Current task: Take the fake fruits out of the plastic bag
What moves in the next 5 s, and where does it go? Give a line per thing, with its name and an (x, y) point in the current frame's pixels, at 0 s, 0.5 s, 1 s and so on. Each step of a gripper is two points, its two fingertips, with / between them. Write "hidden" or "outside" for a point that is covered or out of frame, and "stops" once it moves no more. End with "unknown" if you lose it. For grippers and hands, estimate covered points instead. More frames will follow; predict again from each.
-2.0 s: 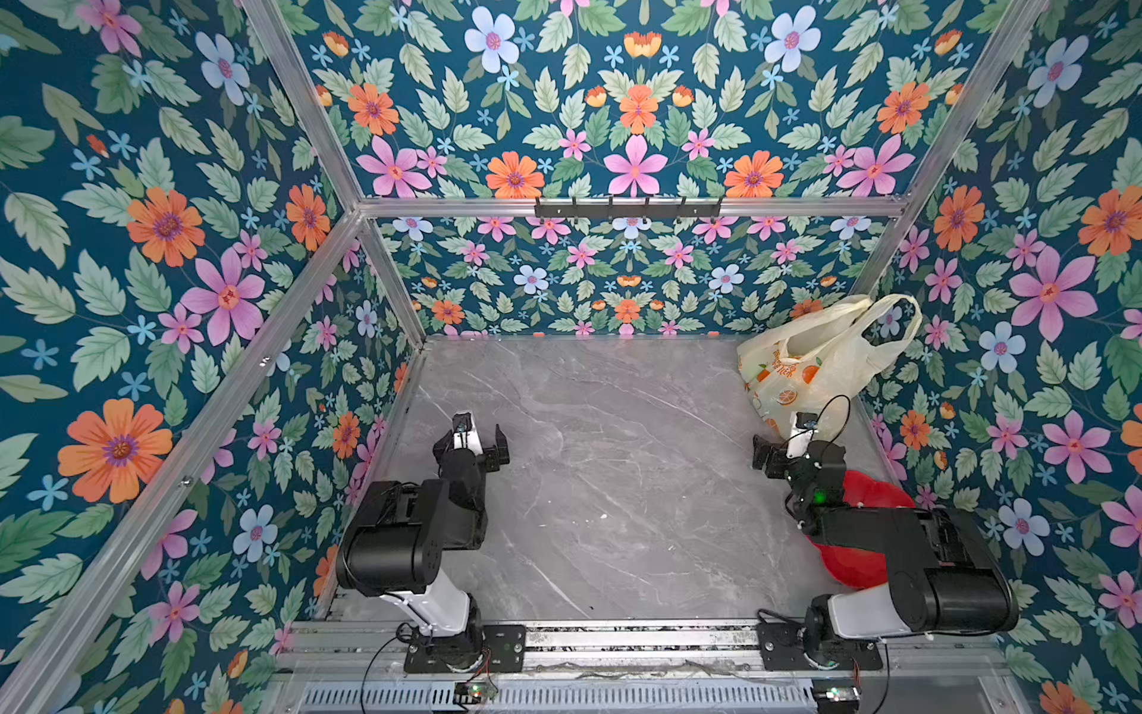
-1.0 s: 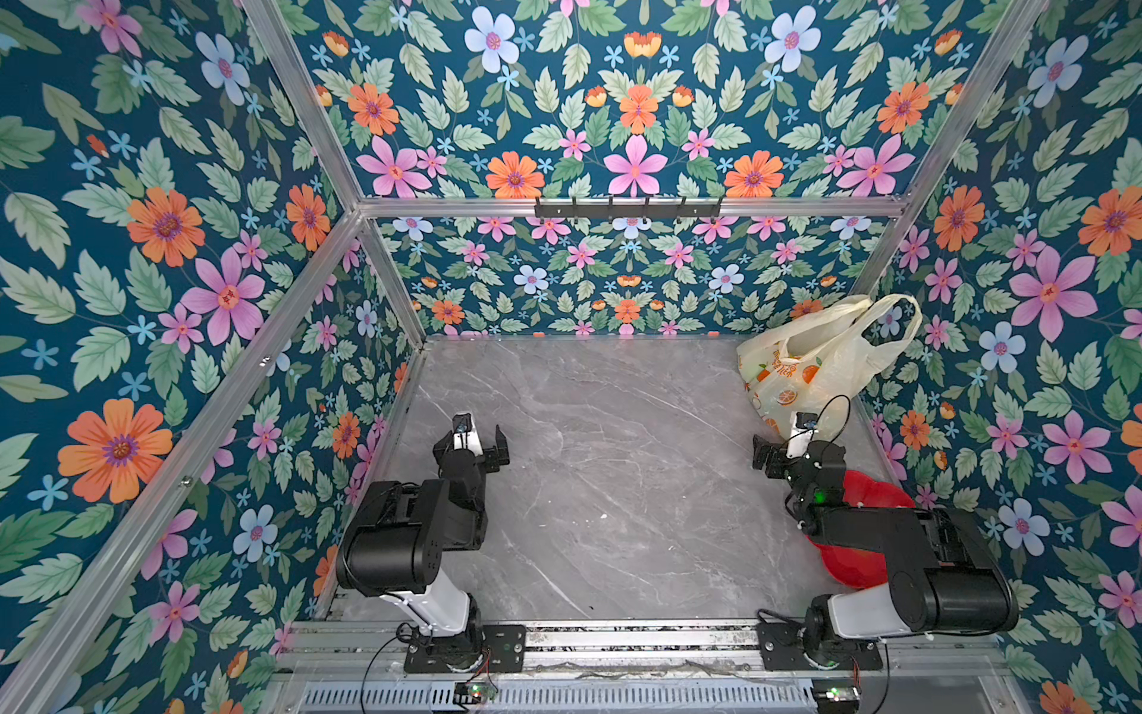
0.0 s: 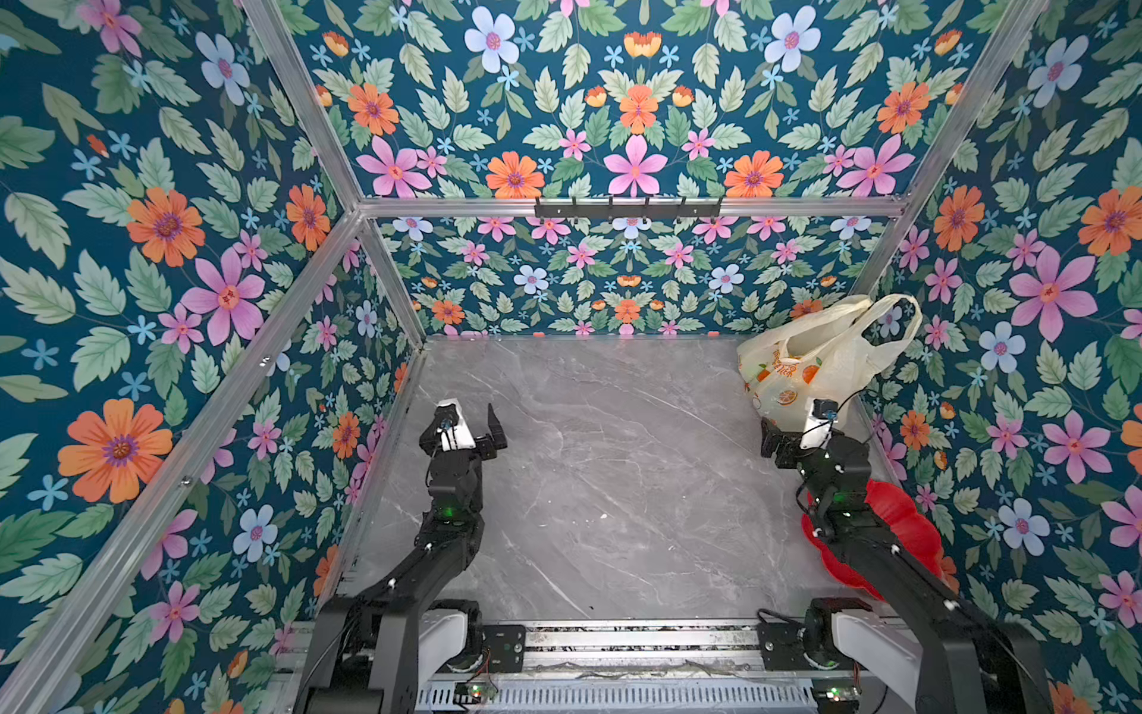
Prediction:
cream plastic bag with orange print: (817, 364) (817, 364) (817, 364) (817, 364) (817, 364) (804, 361) (739, 363) (659, 411) (648, 449) stops
robot's left gripper: (439, 416)/(486, 406) (422, 437)/(459, 407) (468, 434)/(506, 419) (479, 446)/(516, 435) (480, 447)/(516, 436) (474, 449)/(512, 437) (460, 454)/(499, 438) (457, 450)/(497, 433) (546, 382)/(592, 379) (628, 351)/(680, 358) (612, 347)/(633, 348)
robot's right gripper: (763, 420)/(808, 421) (796, 412)/(838, 432) (811, 389)/(852, 415) (806, 375)/(842, 397) (805, 377)/(833, 392) (789, 374)/(791, 374) (677, 386)/(678, 386) (617, 456)/(618, 455) (702, 494)/(705, 493) (704, 494)/(707, 493) (718, 486)/(720, 486)

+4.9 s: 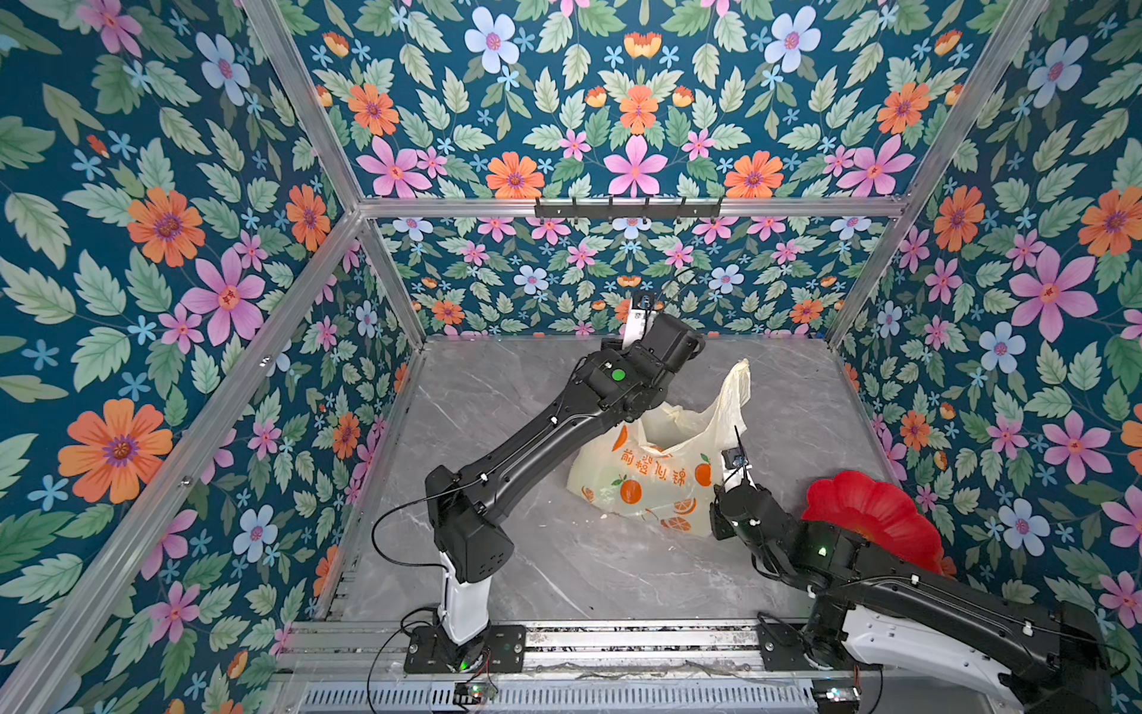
cream plastic bag with orange print: (657, 457) (642, 417) (629, 419) (632, 433) (635, 437) (637, 439) (634, 441) (615, 405) (603, 439) (600, 448) (600, 448)
green fake grapes: hidden hidden hidden (639, 423) (639, 423) (639, 423) (646, 424) hidden (607, 432) stops
yellow fake lemon: hidden hidden hidden (594, 432) (594, 432) (594, 432) (593, 429) hidden (573, 434) stops
red fake peach: hidden hidden hidden (612, 419) (612, 419) (612, 419) (613, 419) hidden hidden (583, 425) (583, 425)
robot's left gripper: (616, 348)/(651, 351) (575, 311)/(575, 311) (547, 330)/(547, 330) (554, 406)/(554, 406) (570, 411)/(570, 411) (577, 423)/(577, 423) (559, 419)/(559, 419) (523, 299)/(523, 299) (509, 440)/(509, 440) (496, 460)/(516, 449) (465, 442)/(506, 425)
robot's right gripper: (714, 490)/(716, 489) (710, 436)/(711, 436) (688, 428)/(689, 427) (684, 463)/(715, 459) (689, 395)/(735, 403) (676, 371)/(723, 383) (709, 413)/(715, 415) (689, 332)/(690, 333) (674, 445)/(675, 445) stops

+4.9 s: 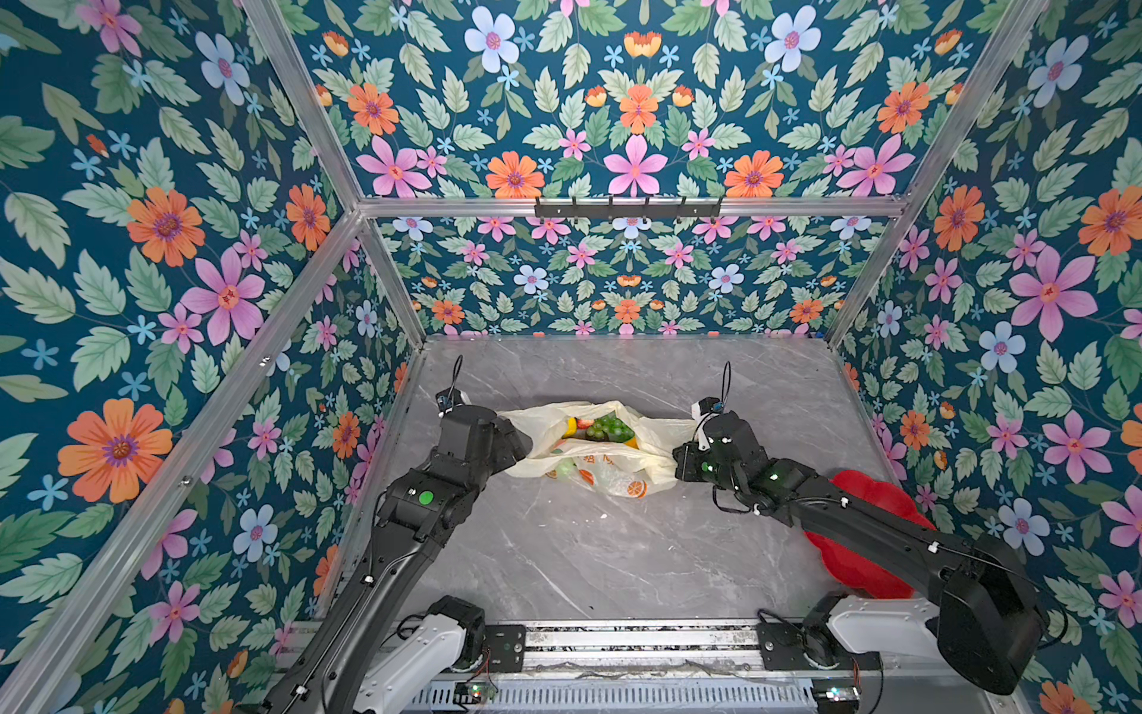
yellow fake lemon: (571, 427) hidden hidden hidden hidden (551, 444) stops
robot's left gripper: (476, 447)/(514, 431) (547, 418)/(588, 417) (547, 442)/(586, 438) (534, 449)/(574, 437) (541, 447)/(554, 443) (533, 444)/(533, 444) stops
robot's right gripper: (673, 453)/(674, 453) (674, 456)/(675, 456) (677, 460)/(678, 460) (676, 470)/(677, 470) (692, 466)/(693, 466) (700, 459)/(701, 459) (688, 449)/(707, 453) (691, 439)/(734, 433) (637, 448)/(667, 433) (653, 424)/(664, 420) (658, 378)/(658, 378)

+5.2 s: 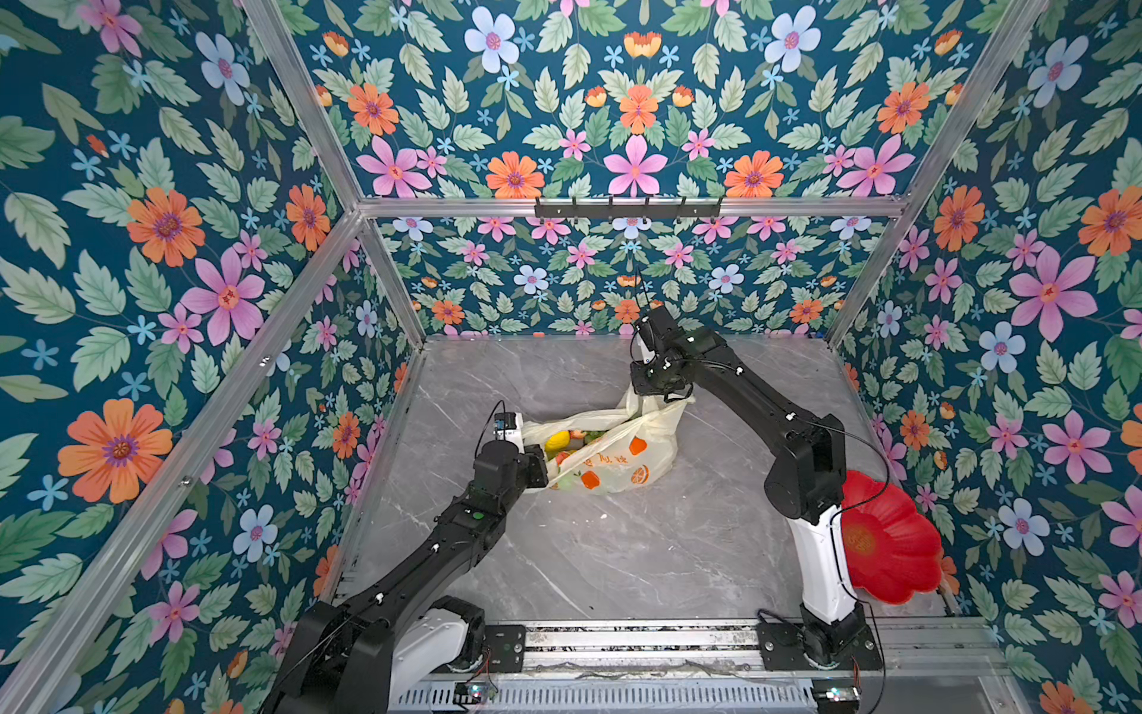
robot's left gripper: (539, 447)/(539, 447) (541, 446)/(541, 446) (533, 446)/(533, 446) (515, 452)/(515, 452) (541, 406)/(541, 406) (528, 419)/(528, 419) (525, 413)/(550, 402) (530, 439)/(564, 419) (538, 438)/(570, 420) (535, 435)/(572, 418) (542, 460)/(577, 444)
robot's right gripper: (638, 386)/(650, 384) (635, 414)/(671, 403) (646, 454)/(681, 444) (685, 449)/(687, 450) (678, 402)/(679, 402) (696, 424)/(697, 424) (679, 429)/(680, 429) (678, 440)/(680, 440) stops

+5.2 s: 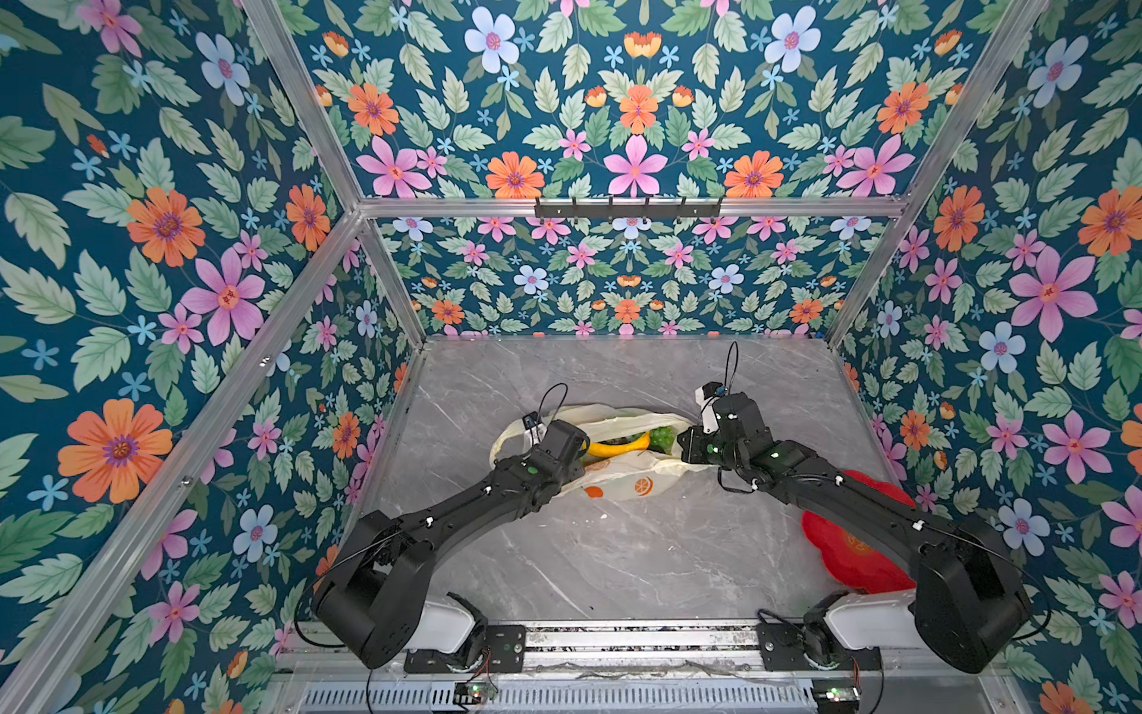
cream plastic bag with orange print: (603, 452) (612, 439) (617, 439) (609, 445) (603, 451) (604, 453) (601, 452) (610, 438) (623, 425) (621, 436) (617, 434)
yellow fake banana: (614, 448) (598, 439) (598, 446) (602, 446) (606, 447) (608, 448) (613, 447) (616, 436) (620, 425) (628, 431) (629, 428)
green fake grapes: (619, 439) hidden (625, 425) (621, 430) (619, 436) (619, 439) (624, 437) (631, 426) (644, 417) (664, 425) (664, 423)
round green fake fruit: hidden (566, 448) (571, 450) (570, 453) (569, 455) (569, 455) (567, 454) (575, 441) stops
robot's left gripper: (553, 467)/(571, 459) (548, 466)/(548, 466) (560, 464)/(560, 464) (550, 468)/(550, 468) (545, 473)/(545, 473) (544, 477)/(544, 477) (544, 475)/(544, 475) (536, 449)/(536, 449) (564, 444)/(564, 444) (548, 460)/(571, 454) (546, 438)/(585, 441)
robot's right gripper: (679, 437)/(680, 437) (679, 408)/(680, 409) (685, 390)/(707, 400) (673, 410)/(710, 415) (650, 433)/(687, 437) (651, 440)/(686, 447) (651, 435)/(674, 440) (686, 418)/(687, 419) (687, 403)/(688, 404) (698, 423)/(699, 423) (699, 418)/(699, 418)

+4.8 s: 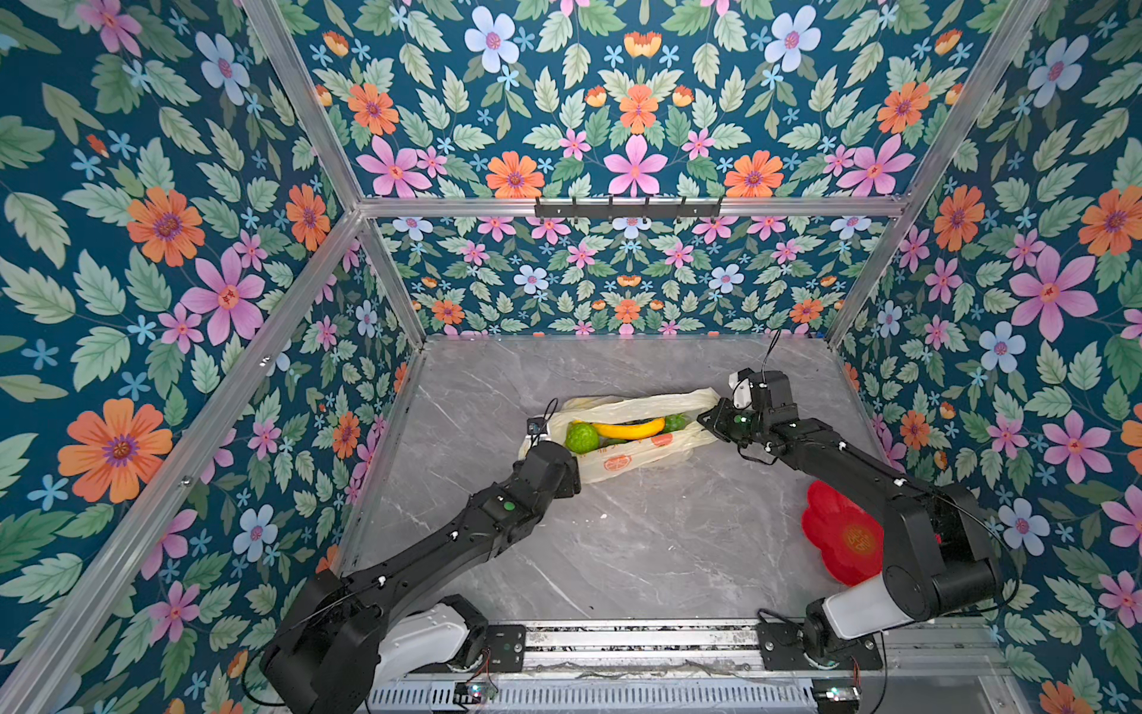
cream plastic bag with orange print: (617, 434) (617, 434) (615, 426) (612, 419) (612, 417) (613, 412) (616, 406) (618, 400) (619, 402) (617, 408) (612, 416)
yellow fake banana: (628, 428) (630, 428) (626, 423) (621, 416) stops
green fake grapes: (664, 423) (664, 423) (631, 415) (618, 407) (619, 403) (620, 400) (621, 397) (622, 394) (620, 394) (617, 394) hidden
round green fake fruit: (582, 437) hidden hidden hidden (576, 423) (578, 420) (581, 414) (584, 409) hidden hidden (576, 412)
yellow fake lemon: hidden hidden (566, 409) (565, 405) (567, 405) (570, 401) (575, 394) (580, 387) (581, 383) (579, 387) (573, 396)
red fake peach: hidden hidden (589, 411) (587, 407) (588, 406) (591, 401) (594, 395) (597, 388) (598, 387) (598, 387) hidden
robot's left gripper: (542, 464)/(575, 462) (544, 419)/(582, 431) (544, 408)/(547, 408) (558, 381)/(558, 381) (546, 392)/(546, 392) (556, 405)/(556, 405) (539, 391)/(539, 391) (573, 370)/(573, 370) (543, 385)/(568, 378) (557, 422)/(565, 420) (566, 438)/(566, 438)
robot's right gripper: (699, 418)/(699, 418) (699, 418)/(699, 418) (698, 419)/(698, 419) (690, 404)/(691, 405) (694, 380)/(699, 382) (671, 400)/(700, 413) (688, 433)/(689, 434) (680, 420)/(681, 421) (680, 435)/(680, 435) stops

